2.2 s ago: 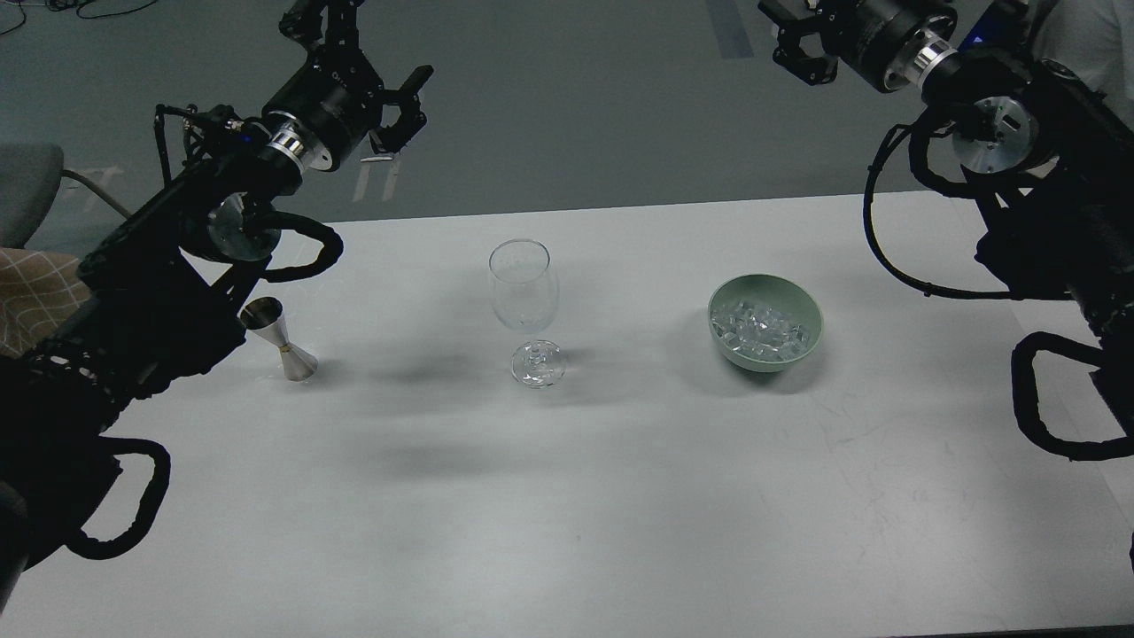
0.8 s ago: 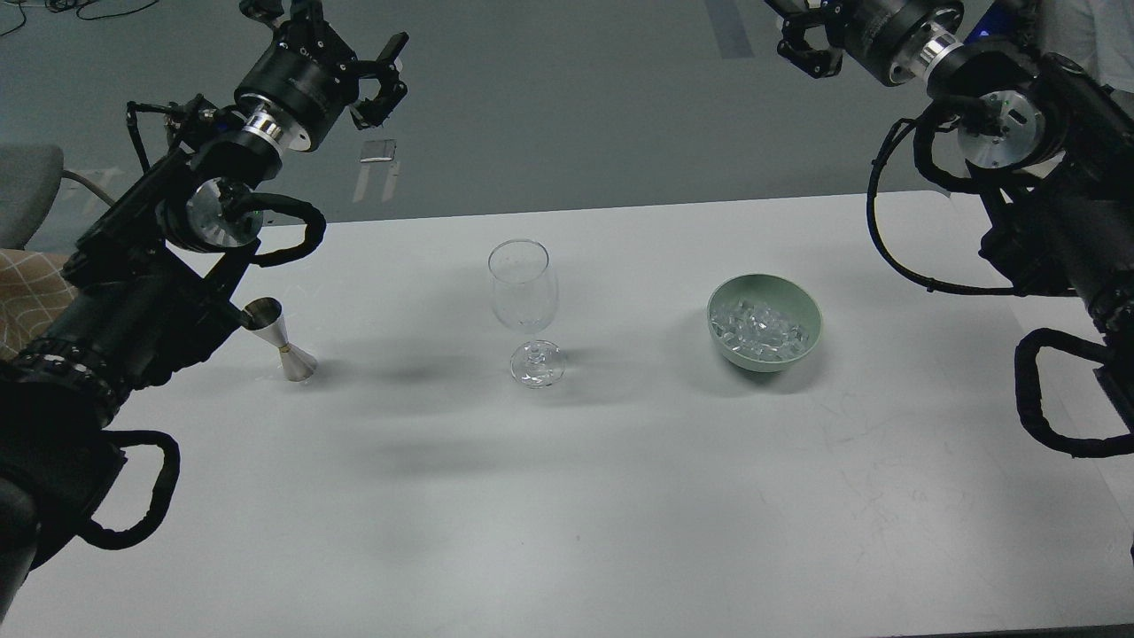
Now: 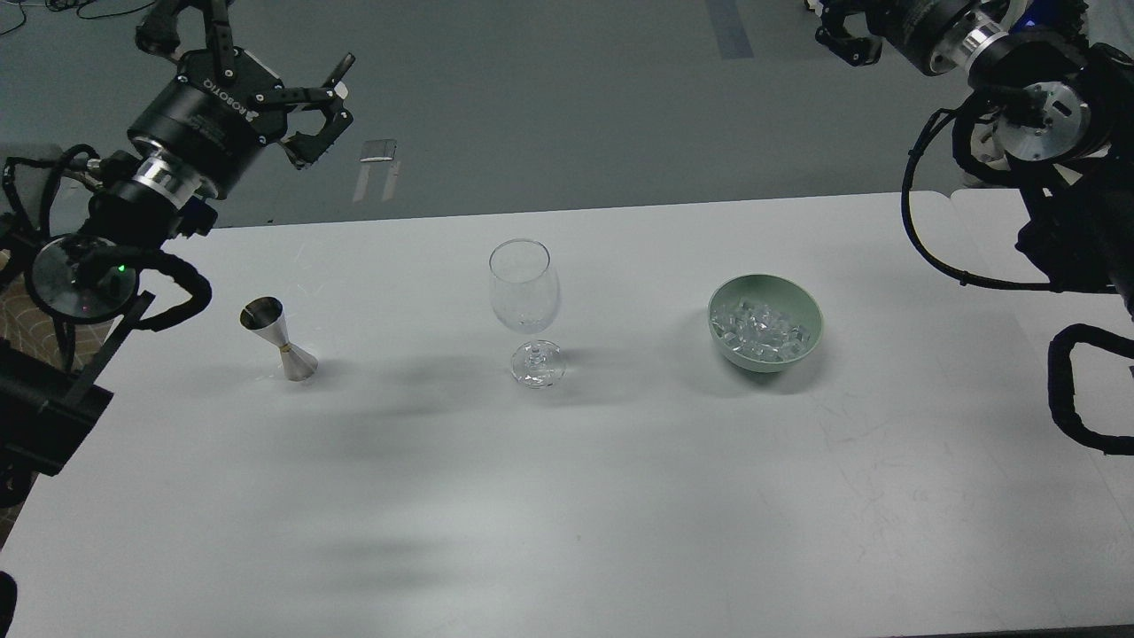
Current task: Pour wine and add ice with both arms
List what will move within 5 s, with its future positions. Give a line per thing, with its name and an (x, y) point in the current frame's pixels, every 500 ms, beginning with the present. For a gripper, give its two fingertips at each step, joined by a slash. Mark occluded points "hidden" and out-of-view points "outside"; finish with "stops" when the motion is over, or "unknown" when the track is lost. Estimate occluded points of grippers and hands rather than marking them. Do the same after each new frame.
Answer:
steel jigger: (280, 340) (280, 340) (280, 340) (280, 340) (280, 340) (280, 340) (280, 340) (280, 340) (281, 338) (280, 326) (269, 278)
robot's left gripper: outside/(351, 53) (173, 94)/(277, 167) (147, 243)/(220, 266) (184, 328)/(236, 336) (221, 388)/(270, 396) (250, 360)/(297, 367) (246, 348)/(292, 353) (263, 333)/(305, 337) (272, 325)/(309, 328) (282, 318)/(298, 320) (274, 286)/(290, 287)
robot's right gripper: outside outside outside/(850, 3) outside/(875, 2) outside outside outside outside outside outside outside

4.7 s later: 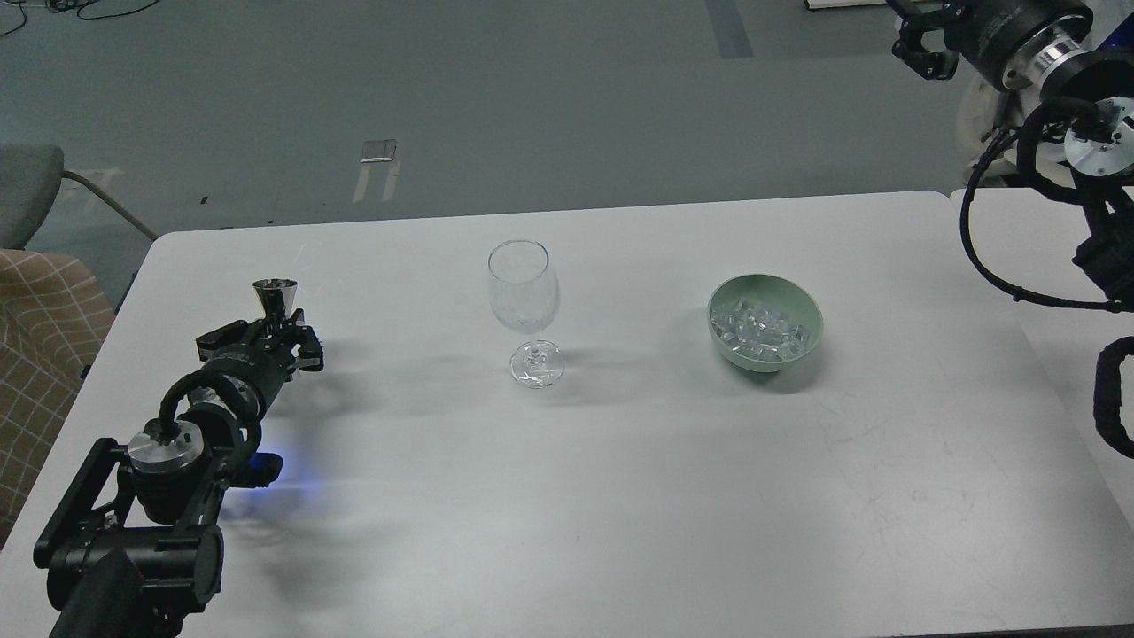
steel jigger: (280, 321) (264, 259) (318, 198) (371, 138) (420, 153) (445, 191) (452, 206) (452, 214) (455, 219) (459, 222) (467, 216)
robot's left gripper: (280, 313)/(296, 314) (268, 259)/(284, 261) (292, 173)/(307, 176) (365, 113)/(370, 114) (443, 149)/(447, 151) (466, 185)/(469, 188) (470, 197)/(473, 200) (463, 204)/(466, 207) (464, 203)/(467, 207) stops

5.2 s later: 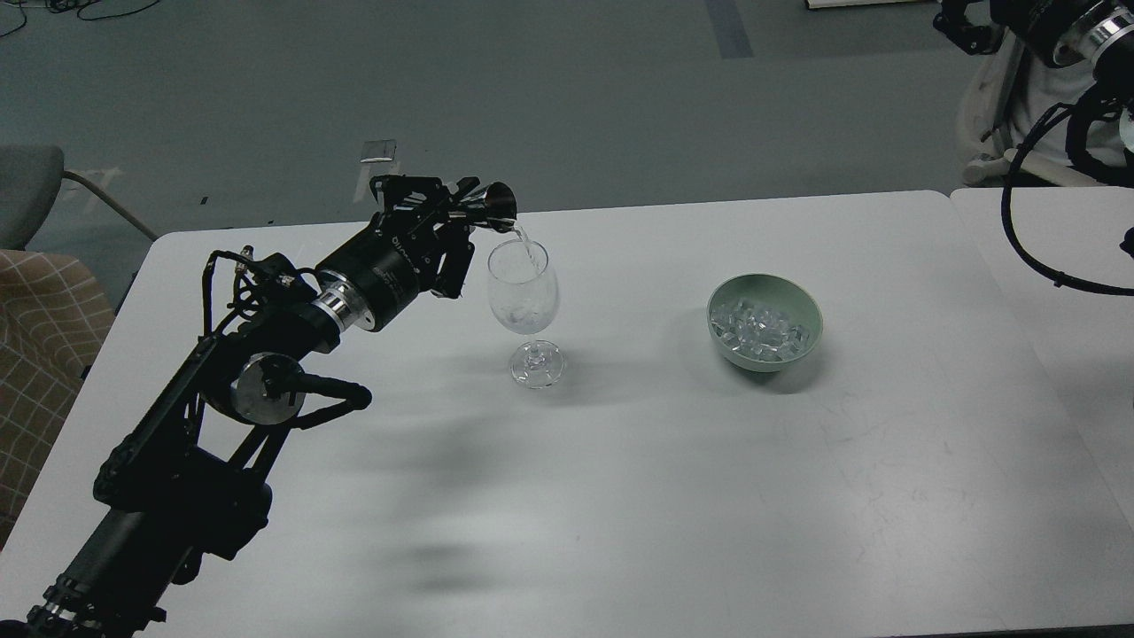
steel jigger: (471, 211) (470, 213) (450, 211) (465, 185) (467, 168) (417, 164) (330, 203) (304, 251) (306, 272) (305, 280) (307, 284)
robot's left gripper: (476, 187)/(478, 191) (472, 190)/(474, 194) (455, 186)/(455, 186) (469, 151)/(469, 151) (472, 124)/(472, 124) (422, 111)/(422, 111) (330, 193)/(330, 193) (300, 256)/(300, 256) (310, 266)/(310, 266) (299, 264)/(320, 269) (296, 263)/(322, 270)

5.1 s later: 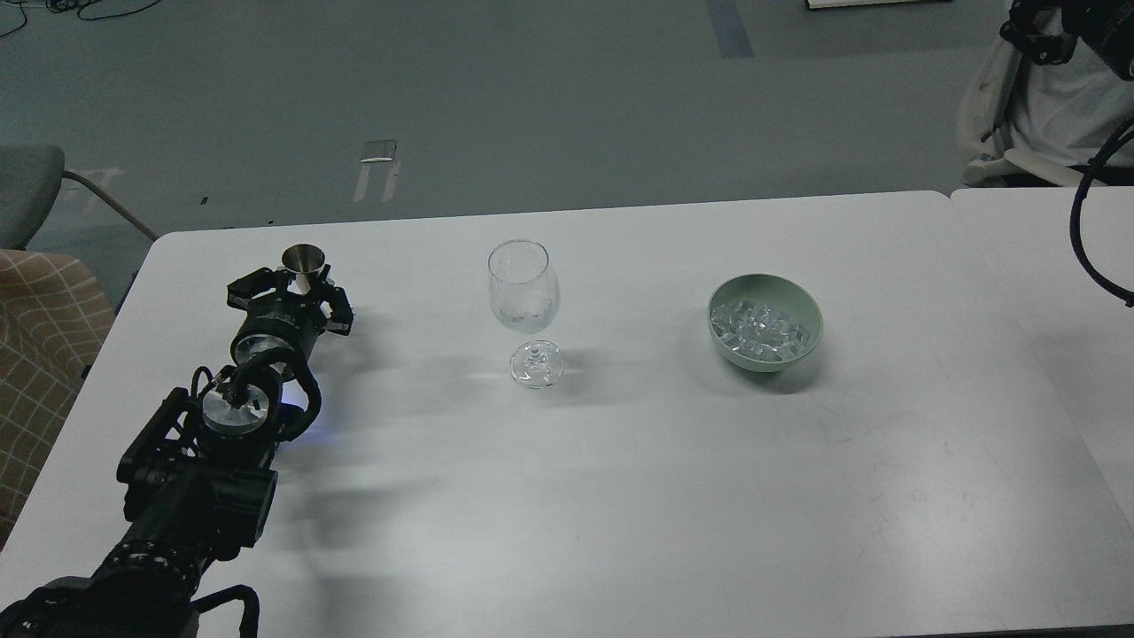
robot's left gripper: (297, 262)/(324, 269) (298, 254)/(332, 263) (299, 245)/(335, 256) (293, 246)/(341, 260) (285, 241)/(343, 258) (263, 219)/(328, 238) (218, 113)/(303, 144) (161, 6)/(254, 56) outside/(278, 38) outside/(320, 49) (237, 18)/(320, 74)
robot's right gripper: outside outside outside outside outside outside outside outside outside (843, 10)/(892, 41) (764, 224)/(817, 207)

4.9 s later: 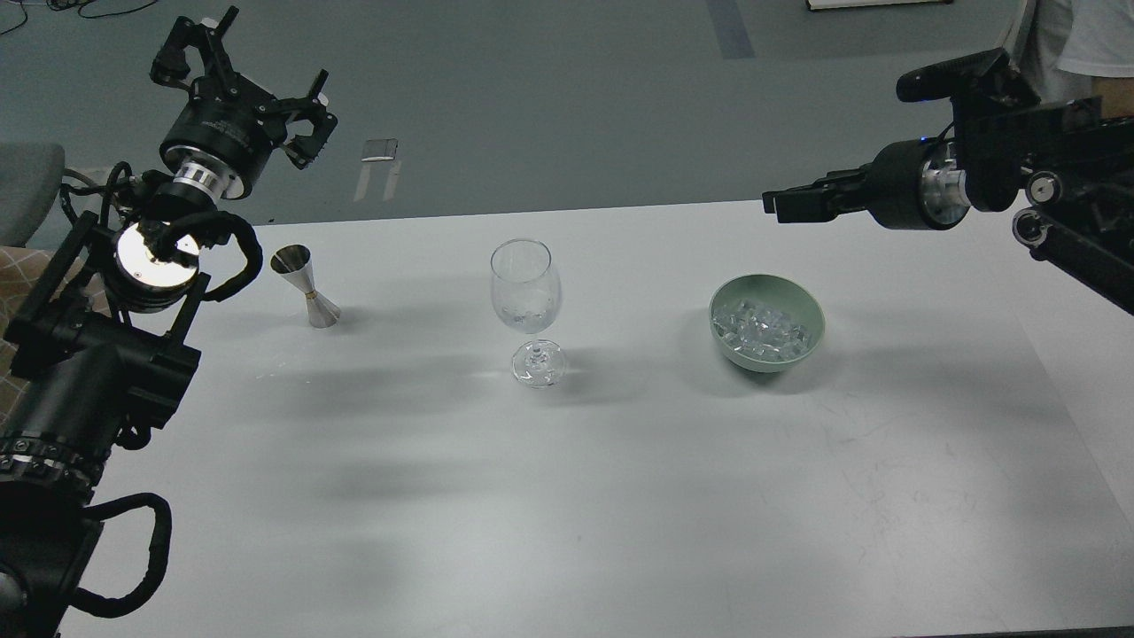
clear ice cube: (760, 323) (760, 323) (760, 323) (761, 321) (761, 317) (762, 294) (757, 197) (590, 123) (487, 181) (487, 205) (500, 248)
robot's left gripper: (234, 14)/(317, 71) (246, 30)/(327, 85) (247, 45)/(327, 99) (249, 55)/(328, 107) (249, 56)/(327, 109) (249, 57)/(328, 109) (249, 56)/(327, 108) (221, 50)/(302, 105) (207, 54)/(289, 108) (212, 57)/(293, 111) (213, 61)/(293, 115)
robot's right gripper: (772, 201)/(829, 184) (740, 297)/(788, 270) (748, 323)/(793, 296) (751, 334)/(778, 316) (765, 325)/(766, 323) (766, 311)/(766, 311) (773, 210)/(773, 210) (594, 131)/(594, 131) (481, 184)/(481, 184) (482, 221)/(485, 220) (496, 218)/(510, 211)

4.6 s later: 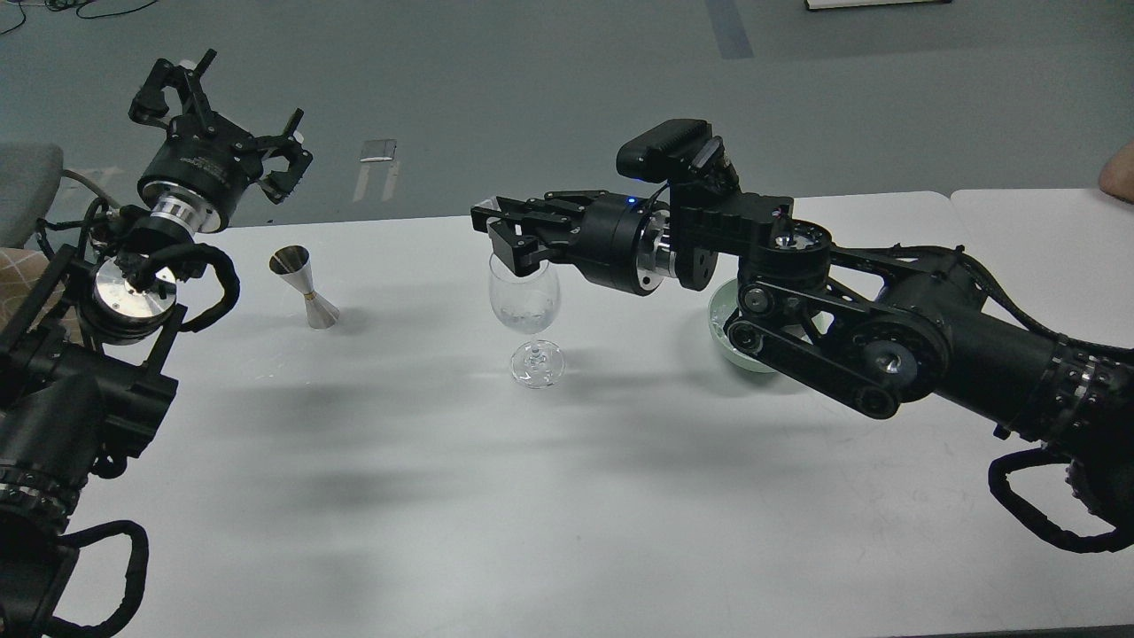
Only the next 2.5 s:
clear ice cube: (487, 209) (502, 255) (517, 298) (523, 314) stops
robot's left gripper: (212, 57)/(293, 111) (215, 62)/(295, 115) (212, 62)/(292, 115) (212, 60)/(293, 113) (245, 40)/(328, 95) (245, 36)/(332, 88)
robot's right gripper: (482, 222)/(488, 219) (495, 219)/(516, 208) (494, 221)/(522, 207) (508, 50)/(572, 60) outside outside

